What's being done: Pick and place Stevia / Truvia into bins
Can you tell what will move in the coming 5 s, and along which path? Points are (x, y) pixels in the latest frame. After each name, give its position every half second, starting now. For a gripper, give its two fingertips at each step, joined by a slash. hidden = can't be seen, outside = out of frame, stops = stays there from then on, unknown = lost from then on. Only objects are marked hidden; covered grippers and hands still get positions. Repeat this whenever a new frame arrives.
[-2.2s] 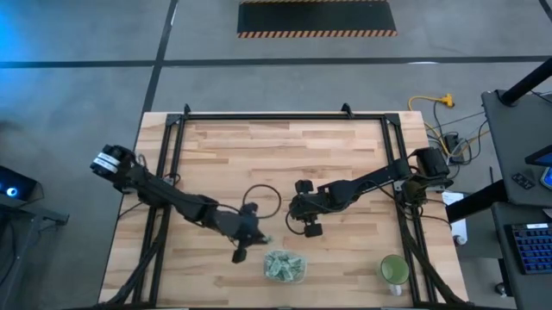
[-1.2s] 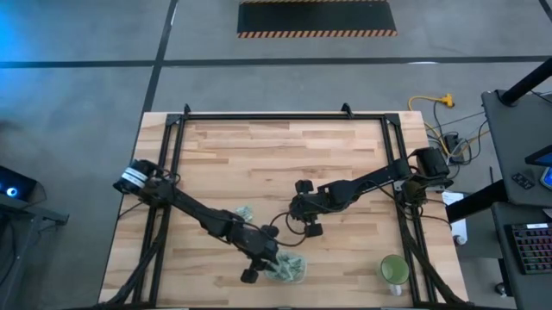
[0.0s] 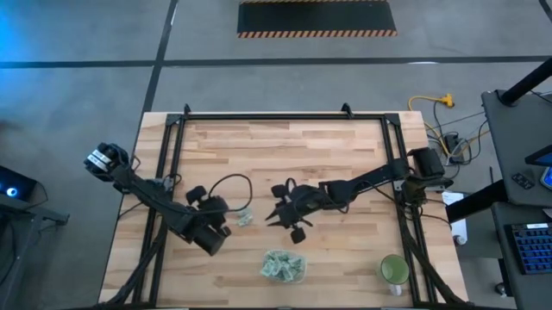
green sweetener packet: (244, 220) (244, 220) (244, 220) hidden hidden (288, 250) (289, 254) (291, 260) (292, 266) stops
robot's left gripper: (223, 203)/(226, 209) (216, 202)/(219, 207) (214, 203)/(217, 208) (217, 205)/(220, 210) (218, 206)/(221, 212) (230, 202)/(233, 207) (236, 204)/(238, 210) (236, 204)/(239, 209) (234, 199)/(240, 209) (238, 204)/(243, 214) (243, 213)/(243, 214)
robot's right gripper: (268, 224)/(266, 220) (252, 227)/(249, 220) (249, 222)/(247, 215) (254, 218)/(254, 217) (273, 212)/(273, 212) (291, 235)/(291, 235) (293, 261)/(293, 261) (301, 272)/(301, 272) (302, 265)/(298, 259) (309, 237)/(308, 231) (322, 203)/(322, 200)

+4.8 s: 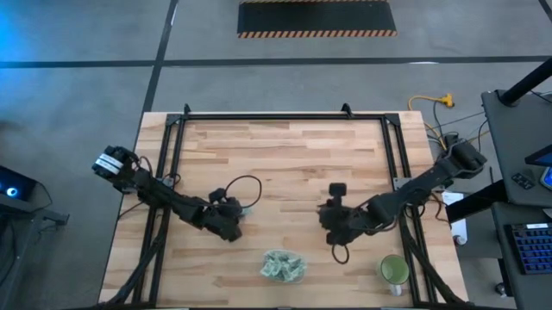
green sweetener packet: (245, 213) (266, 223) (281, 257) (279, 268) (280, 266) stops
robot's left gripper: (241, 210)/(242, 214) (262, 223)/(262, 223) (278, 257)/(277, 257) (284, 268)/(284, 268) (282, 263)/(282, 264) (286, 261)/(284, 268) (282, 257)/(277, 269) (268, 201)/(269, 213) (241, 176)/(242, 187) (225, 175)/(226, 186) (216, 169)/(218, 180)
robot's right gripper: (316, 211)/(317, 207) (328, 199)/(329, 196) (329, 197)/(329, 194) (329, 197)/(329, 194) (329, 197)/(329, 194) (329, 197)/(329, 195) (321, 200)/(322, 197) (315, 214)/(315, 211) (329, 189)/(329, 186) (343, 180)/(343, 178) (346, 179)/(346, 176)

